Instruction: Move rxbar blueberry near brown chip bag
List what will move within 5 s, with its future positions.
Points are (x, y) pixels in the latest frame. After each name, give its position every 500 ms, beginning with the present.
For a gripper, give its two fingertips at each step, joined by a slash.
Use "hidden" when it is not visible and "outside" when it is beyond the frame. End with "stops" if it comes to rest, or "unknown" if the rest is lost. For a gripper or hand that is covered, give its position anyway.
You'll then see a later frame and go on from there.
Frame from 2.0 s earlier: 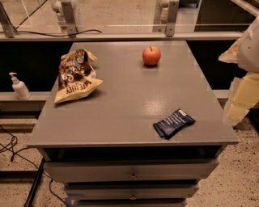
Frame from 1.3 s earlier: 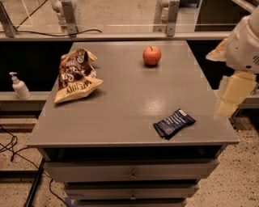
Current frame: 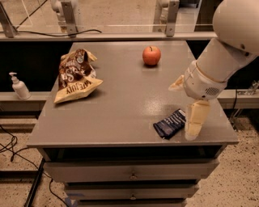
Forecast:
dark blue RXBAR blueberry bar: (174, 124) (174, 124) (174, 125) (173, 124) (173, 119) (163, 95) (163, 91) stops
robot gripper with yellow fingers: (169, 89)/(189, 138) (169, 103)/(179, 132) (169, 112)/(174, 129) (169, 113)/(173, 127) (170, 109)/(173, 121) (166, 98)/(168, 102) (157, 86)/(159, 90) (158, 86)/(160, 90) (157, 87)/(159, 91) (159, 67)/(168, 92) (156, 49)/(175, 93)

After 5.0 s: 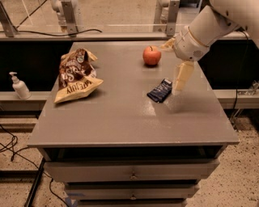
dark blue RXBAR blueberry bar: (163, 91) (163, 91) (163, 91) (164, 90) (163, 86) (161, 86) (157, 88) stops
robot gripper with yellow fingers: (156, 49)/(175, 93) (152, 55)/(169, 96) (151, 68)/(165, 99) (150, 79)/(161, 98) (149, 80)/(155, 91) (148, 79)/(153, 87) (144, 76)/(147, 80) (130, 66)/(133, 70) (125, 65)/(128, 69) (140, 77)/(142, 80) (143, 76)/(152, 94)

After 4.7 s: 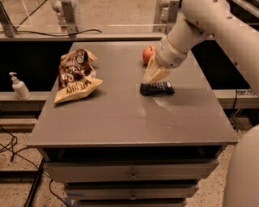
dark blue RXBAR blueberry bar: (157, 89) (157, 89) (157, 89) (157, 89) (159, 92) (159, 92) (154, 87) (146, 81) (135, 78) (126, 78) (119, 80)
robot gripper with yellow fingers: (144, 81)/(146, 84) (142, 74)/(155, 99) (143, 70)/(161, 106) (146, 72)/(163, 107) (150, 81)/(161, 105) (152, 84)/(158, 99) (147, 79)/(152, 92) (138, 74)/(144, 86) (128, 71)/(133, 82) (119, 71)/(125, 82) (111, 73)/(117, 85)

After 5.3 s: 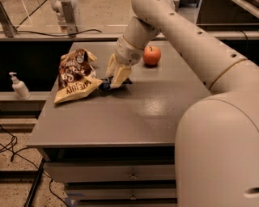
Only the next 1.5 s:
dark blue RXBAR blueberry bar: (115, 82) (115, 86) stops
robot gripper with yellow fingers: (106, 75)/(113, 87) (102, 70)/(116, 93) (115, 58)/(131, 91) (136, 42)/(151, 84)

